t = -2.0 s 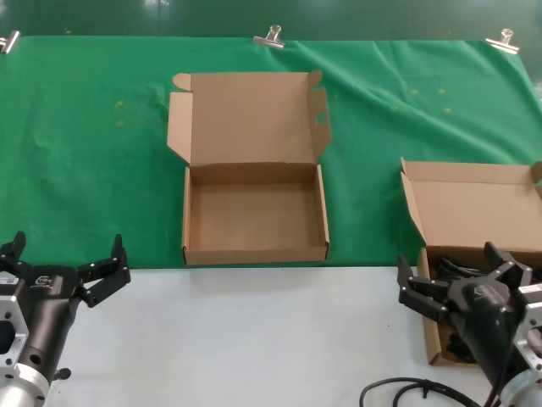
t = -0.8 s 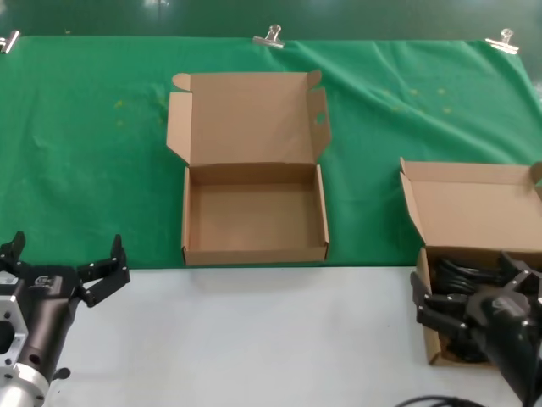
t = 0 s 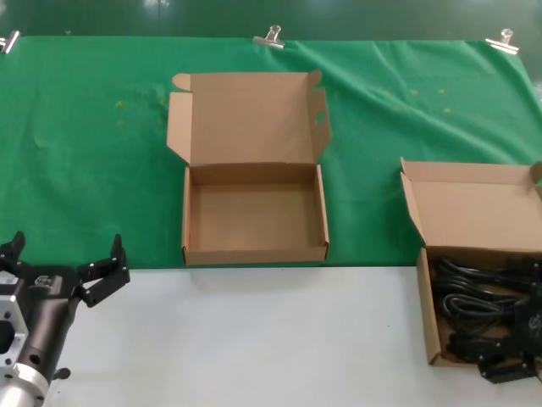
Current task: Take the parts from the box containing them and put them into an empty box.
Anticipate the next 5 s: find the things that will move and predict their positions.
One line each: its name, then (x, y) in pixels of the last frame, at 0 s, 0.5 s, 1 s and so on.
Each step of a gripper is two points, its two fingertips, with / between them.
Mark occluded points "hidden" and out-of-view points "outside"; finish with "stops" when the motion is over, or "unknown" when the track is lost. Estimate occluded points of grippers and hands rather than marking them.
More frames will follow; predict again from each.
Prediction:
coiled black power cable: (498, 312) (498, 312) (498, 312) (498, 312) (498, 312) (498, 312) (497, 310) (496, 310) (496, 287) (455, 262) (362, 248)
robot's right gripper: (463, 334)/(510, 257) (484, 366)/(491, 277) (540, 372)/(531, 284) (540, 344)/(536, 259) (514, 335)/(512, 254) (507, 332)/(504, 261) (505, 326)/(502, 277) (503, 316)/(502, 297) (504, 291)/(503, 278) (454, 263)/(454, 250) (362, 247)/(361, 234)

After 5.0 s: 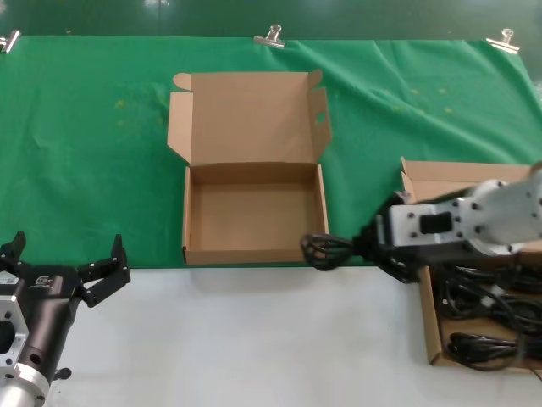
coiled black power cable: (362, 248) (300, 209) (296, 207) (296, 207) (296, 207) (264, 206) (260, 201) (253, 211) (247, 222) stops
robot's right gripper: (362, 247)/(361, 234) (303, 210)/(302, 198) (299, 209)/(297, 196) (299, 209)/(297, 196) (297, 208)/(296, 196) (268, 205)/(266, 193) (263, 200)/(260, 188) (268, 196)/(265, 185) (266, 196)/(262, 182) (270, 200)/(263, 172) (294, 216)/(281, 158)

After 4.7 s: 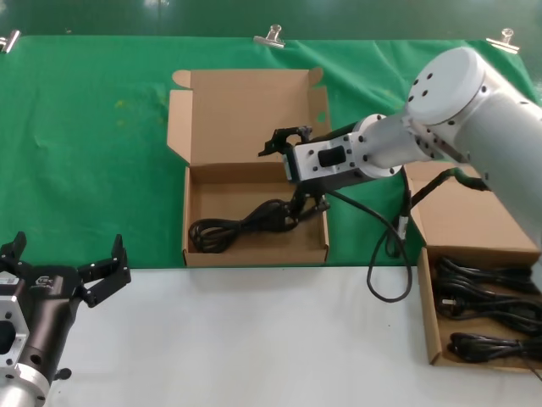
robot's right gripper: (277, 202)/(267, 162) (285, 226)/(274, 160) (243, 250)/(253, 171) (232, 250)/(270, 178) (267, 244)/(328, 189) (340, 245)/(416, 214) (409, 255)/(494, 241) stops

